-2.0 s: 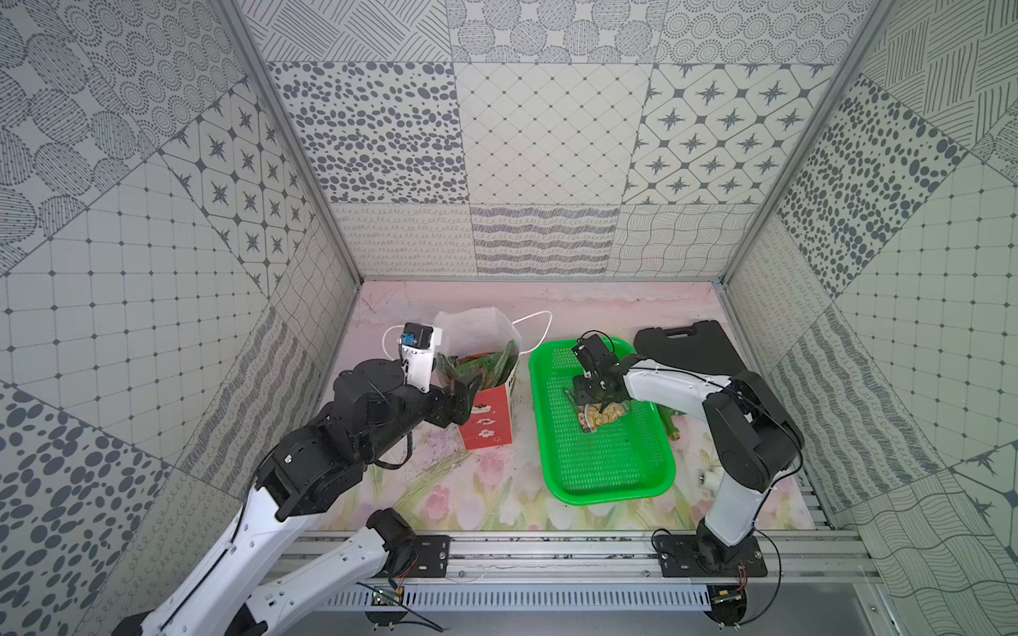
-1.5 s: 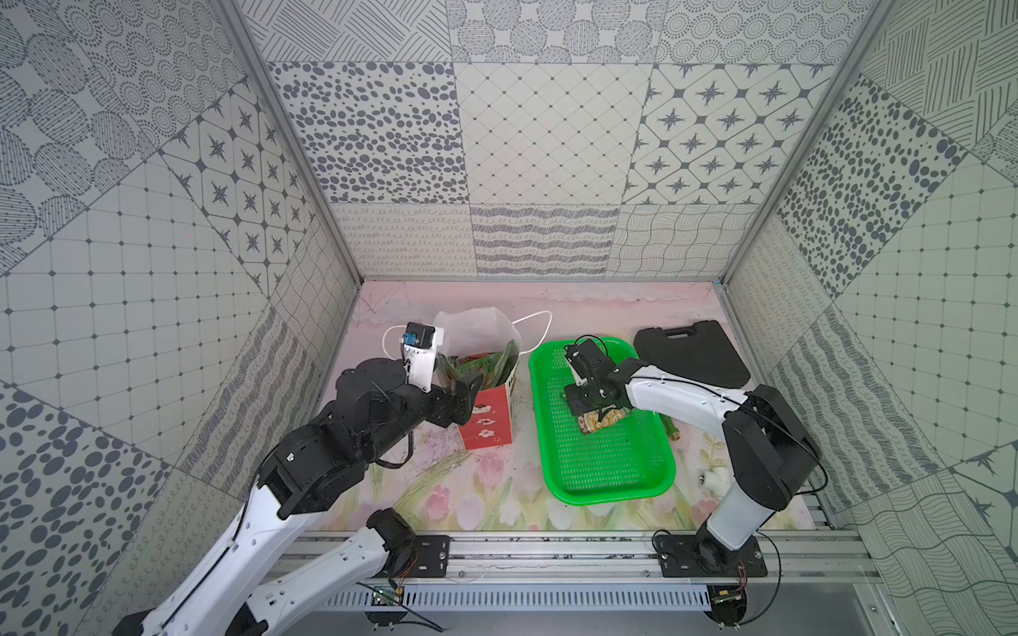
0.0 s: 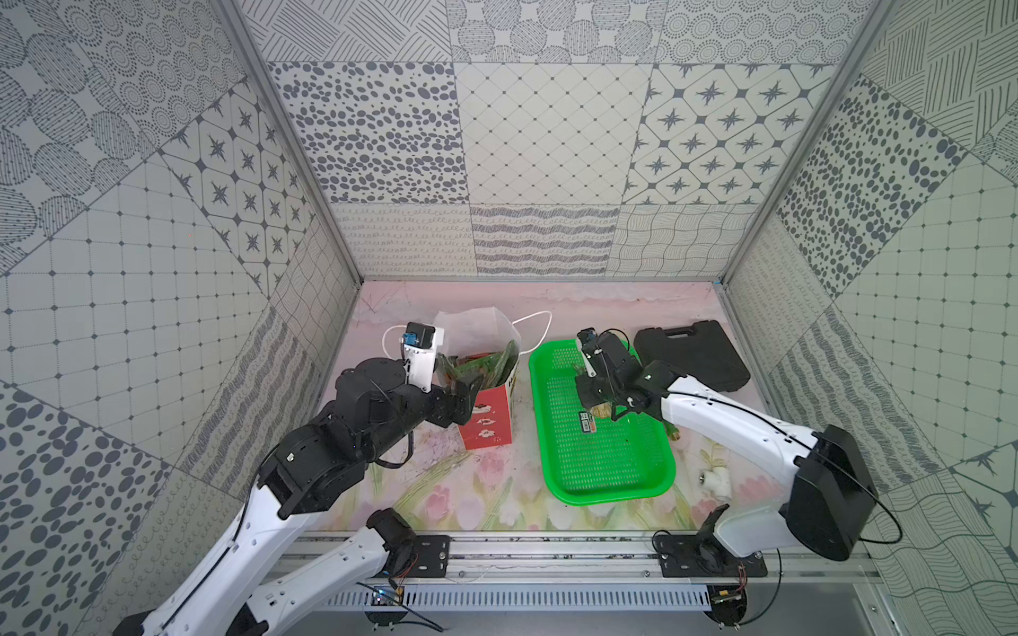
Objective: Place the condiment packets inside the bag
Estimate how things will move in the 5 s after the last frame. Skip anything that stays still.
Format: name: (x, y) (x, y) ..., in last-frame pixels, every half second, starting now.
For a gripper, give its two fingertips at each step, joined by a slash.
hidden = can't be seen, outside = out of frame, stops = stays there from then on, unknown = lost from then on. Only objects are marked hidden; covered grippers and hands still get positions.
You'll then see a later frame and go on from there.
green condiment packet: (601, 404) (592, 361) (574, 326) (519, 329) (471, 333) (461, 351) (459, 361) stops
left gripper: (480, 377)/(453, 367) (479, 378)/(452, 368) (479, 378)/(452, 369) (478, 378)/(451, 370) (477, 378)/(450, 370) (477, 378)/(450, 370) (475, 377)/(447, 370) (446, 376)/(406, 372) (417, 390)/(379, 392) (406, 410)/(386, 416) (415, 382)/(397, 387)
right gripper: (584, 404)/(593, 402) (586, 361)/(592, 357) (576, 328)/(579, 321) (521, 328)/(523, 321) (473, 330)/(475, 324) (466, 340)/(467, 334) (482, 339)/(497, 327) (535, 345)/(565, 325) (584, 361)/(620, 342) (613, 374)/(652, 360) (568, 350)/(602, 340)

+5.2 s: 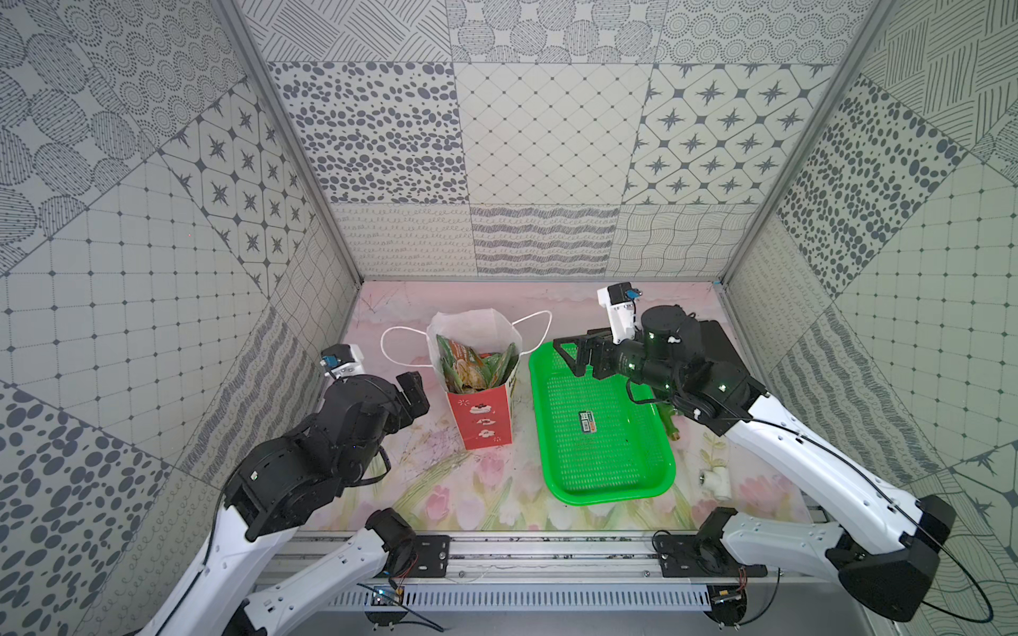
green condiment packet: (461, 366) (461, 366) (461, 366) (475, 365) (483, 380) (484, 391) (484, 390) (484, 390) (498, 391) (498, 382) (496, 382)
red and white paper bag: (479, 378) (479, 378) (479, 378) (487, 386) (495, 394) (498, 397) (498, 397) (498, 397) (502, 396) (512, 391) (511, 391)
left gripper: (418, 372)/(401, 377) (406, 333)/(397, 334) (407, 331)/(400, 323) (460, 314)/(456, 307) (495, 330)/(491, 324) (486, 336)/(479, 332) (440, 363)/(431, 359) (436, 419)/(428, 413) (480, 417)/(475, 411) (482, 403)/(476, 397) (440, 401)/(433, 391)
right gripper: (553, 342)/(585, 334) (532, 323)/(546, 318) (530, 315)/(536, 310) (507, 313)/(512, 308) (511, 328)/(515, 324) (530, 334)/(538, 329) (564, 340)/(577, 337) (560, 379)/(568, 374) (523, 390)/(529, 386) (544, 379)/(552, 375) (608, 361)/(622, 360)

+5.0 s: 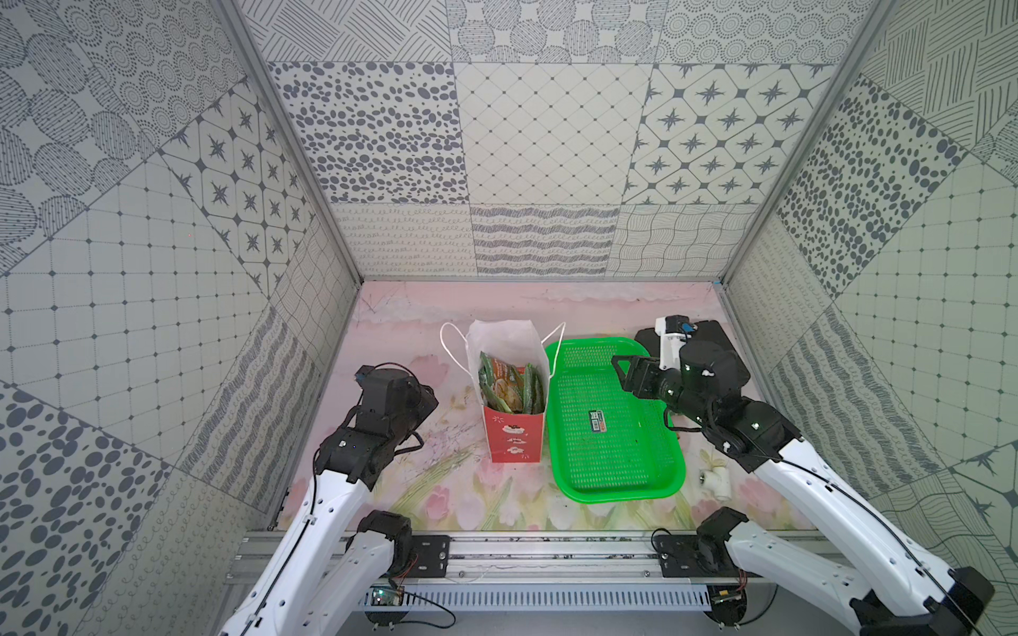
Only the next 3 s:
left gripper: (437, 401)/(429, 391) (439, 382)/(425, 364) (443, 384)/(431, 363) (449, 390)/(439, 367) (454, 395)/(447, 370) (457, 396)/(453, 371) (458, 396)/(456, 372)
right gripper: (612, 359)/(627, 359) (652, 380)/(659, 364) (660, 384)/(667, 366) (661, 386)/(668, 369) (663, 388)/(669, 372) (658, 380)/(665, 365) (654, 374)/(662, 359)

